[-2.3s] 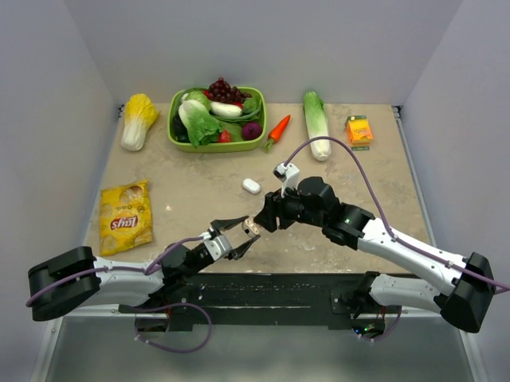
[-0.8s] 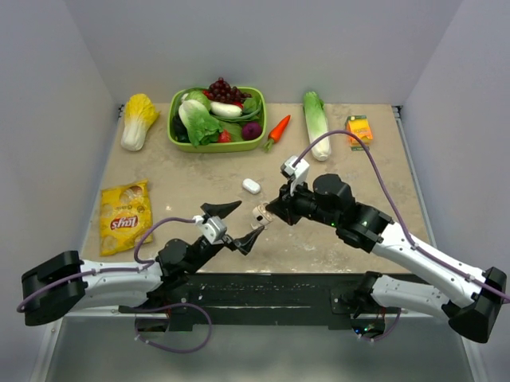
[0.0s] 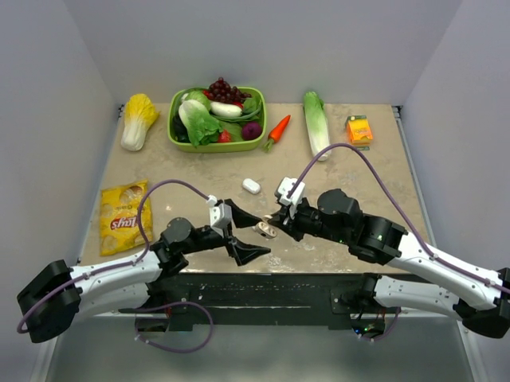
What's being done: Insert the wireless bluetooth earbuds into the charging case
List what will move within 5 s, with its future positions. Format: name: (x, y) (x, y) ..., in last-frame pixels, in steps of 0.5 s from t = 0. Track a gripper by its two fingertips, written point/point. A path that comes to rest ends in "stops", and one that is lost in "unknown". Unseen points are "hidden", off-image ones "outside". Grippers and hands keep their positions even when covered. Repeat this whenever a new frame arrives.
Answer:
beige charging case: (265, 228) (266, 230) (267, 232) (264, 231) (248, 231) (234, 224) (226, 218) stops
robot's left gripper: (265, 222)/(270, 249) (274, 229)/(274, 249) (276, 237)/(276, 246) (276, 237)/(276, 245) (259, 229)/(261, 237) (241, 219)/(245, 226) (237, 216)/(241, 223) stops
robot's right gripper: (269, 218)/(270, 218) (269, 221)/(269, 221) (268, 224)/(268, 223) (266, 227)/(269, 220) (280, 189)/(299, 179) (268, 233)/(280, 226) (262, 228)/(271, 223) (265, 223)/(268, 221) (263, 227)/(265, 226) (261, 230)/(269, 226) (258, 226)/(268, 221)

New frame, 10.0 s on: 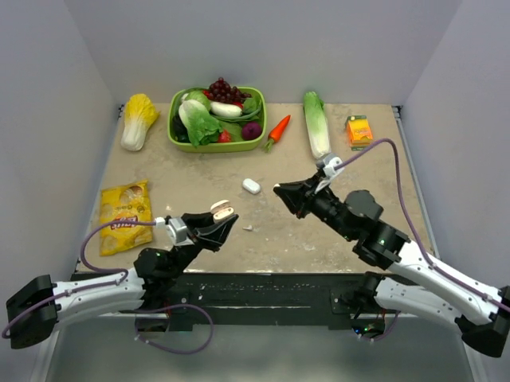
beige charging case: (222, 210) (249, 211) (264, 203) (270, 193) stops
beige earbud: (277, 186) (281, 196) (286, 199) (289, 192) (286, 188) (284, 188) (284, 187) (284, 190) stops
robot's left gripper: (232, 208)/(237, 214) (258, 213)/(263, 221) (273, 199)/(277, 207) (281, 191)/(285, 200) stops
robot's right gripper: (274, 188)/(277, 186) (282, 199)/(283, 196) (285, 200)/(286, 197) (287, 193)/(289, 189) (285, 189)/(287, 186) (282, 188)/(283, 185) (282, 188)/(284, 184) (279, 193)/(282, 187) (280, 199)/(291, 180) (293, 174)/(308, 164) (288, 182)/(304, 173)

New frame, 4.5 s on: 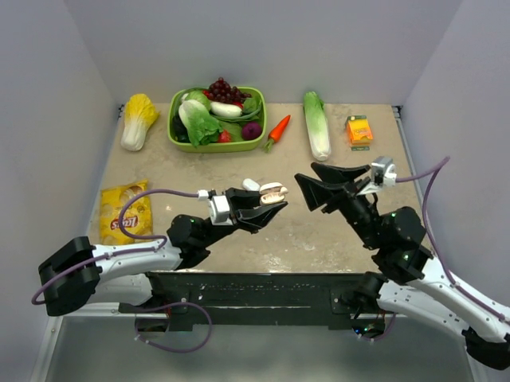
robot's right gripper: (295, 174)/(310, 163) (288, 182)/(304, 173) (283, 187)/(298, 177) (284, 188)/(298, 176) (280, 191)/(293, 179) (290, 185)/(306, 175) (284, 190)/(300, 180) (282, 192)/(297, 182) (282, 193)/(296, 183) (283, 192)/(298, 182) (286, 195)/(300, 183)

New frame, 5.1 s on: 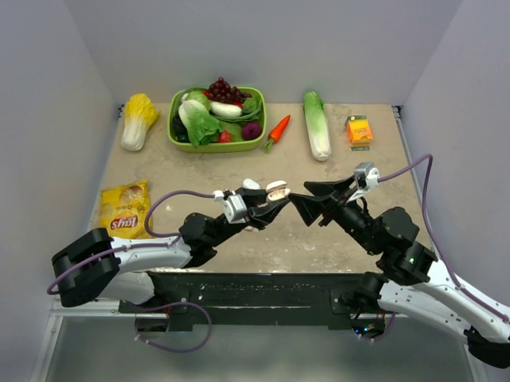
beige charging case: (277, 191) (274, 191) (273, 190) (273, 190) (274, 191) (272, 192) (270, 193) (244, 200) (212, 207) (199, 211) (201, 211)
beige earbud: (287, 191) (284, 190) (283, 190) (283, 189) (282, 191) (280, 192) (278, 194) (252, 200) (220, 206) (206, 210) (208, 210)
robot's left gripper: (286, 189)/(291, 197) (283, 188)/(288, 197) (283, 188)/(288, 196) (282, 187)/(287, 195) (283, 188)/(288, 196) (279, 191)/(284, 200) (279, 191)/(284, 199) (278, 191)/(283, 199) (228, 201)/(234, 209) (211, 205)/(216, 213) (214, 206)/(219, 213)
robot's right gripper: (288, 193)/(303, 182) (290, 191)/(305, 180) (284, 193)/(299, 182) (279, 194)/(295, 183) (285, 194)/(301, 180) (287, 191)/(305, 180) (283, 193)/(302, 181) (286, 192)/(304, 181) (264, 209)/(281, 200) (254, 230)/(263, 224) (255, 233)/(255, 233)

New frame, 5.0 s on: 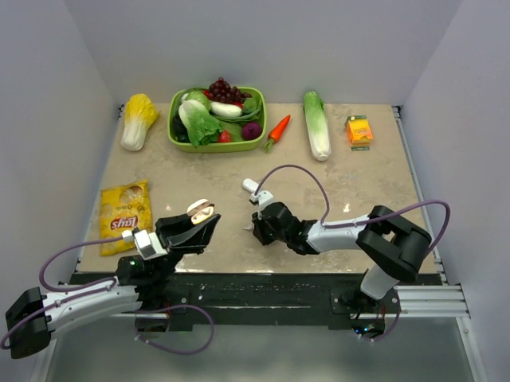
robot's right gripper: (253, 232)/(254, 232) (250, 228)/(251, 227) (247, 223)/(249, 222) (237, 216)/(251, 212) (239, 221)/(252, 219) (239, 220)/(249, 219) (241, 220)/(248, 218) (243, 221)/(252, 218) (246, 224)/(260, 219) (247, 221)/(261, 216) (243, 225)/(257, 221)

